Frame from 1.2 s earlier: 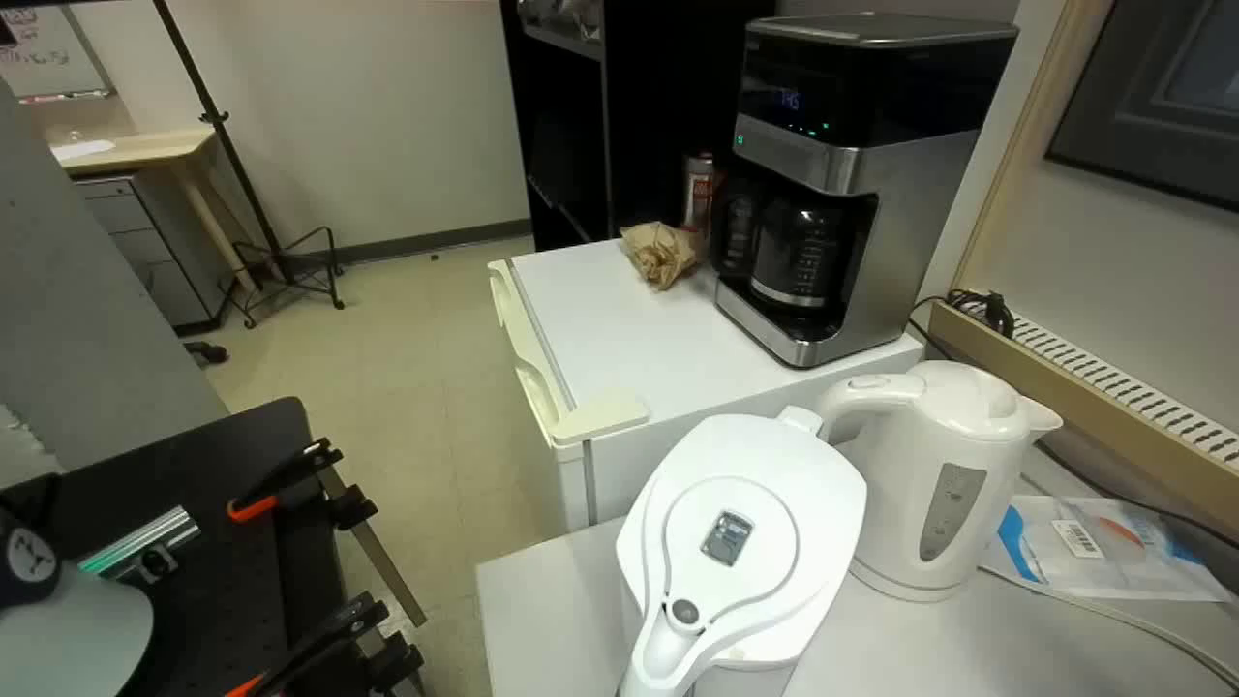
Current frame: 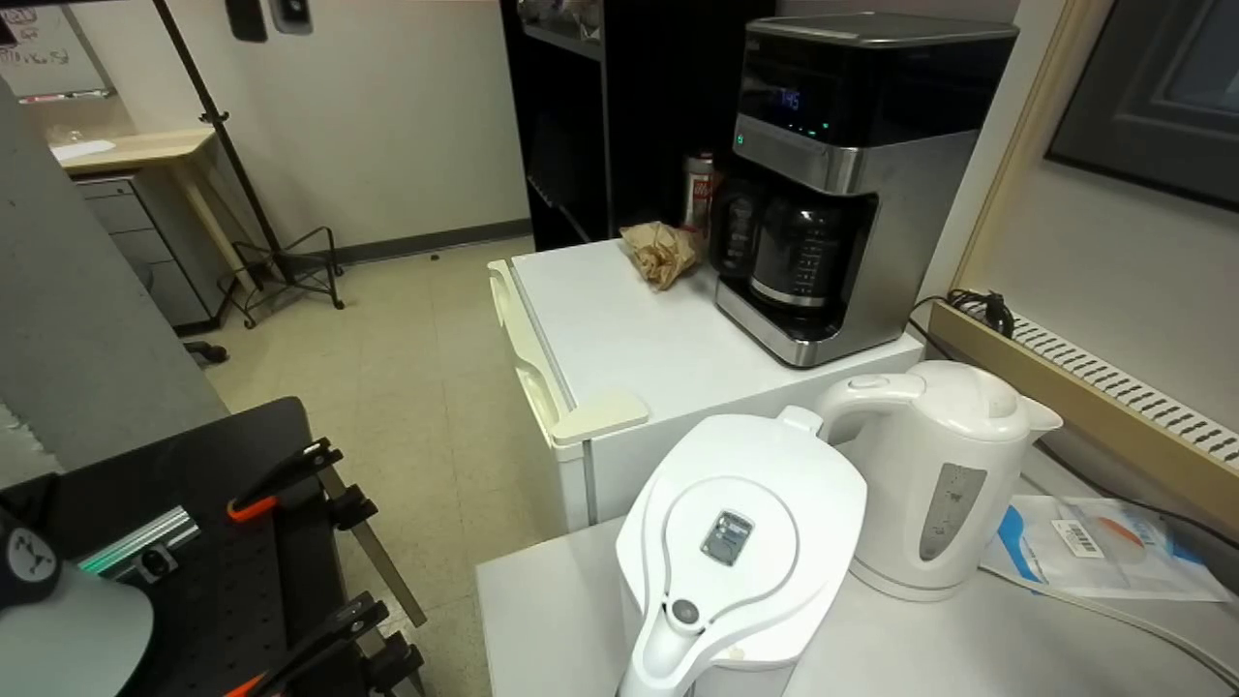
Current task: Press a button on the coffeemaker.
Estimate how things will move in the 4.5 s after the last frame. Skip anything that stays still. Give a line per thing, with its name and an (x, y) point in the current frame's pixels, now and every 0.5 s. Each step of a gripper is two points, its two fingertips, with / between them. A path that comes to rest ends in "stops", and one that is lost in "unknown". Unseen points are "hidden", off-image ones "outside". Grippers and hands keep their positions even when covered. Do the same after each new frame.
gripper: (296, 34)/(259, 45) (480, 84)/(441, 101) (605, 105)/(604, 105) (681, 132)/(681, 133) (739, 137)/(738, 138) (777, 142)/(776, 143) (805, 153)/(804, 154) (812, 158)/(811, 158) (790, 155)/(789, 156) (727, 135)/(726, 136)

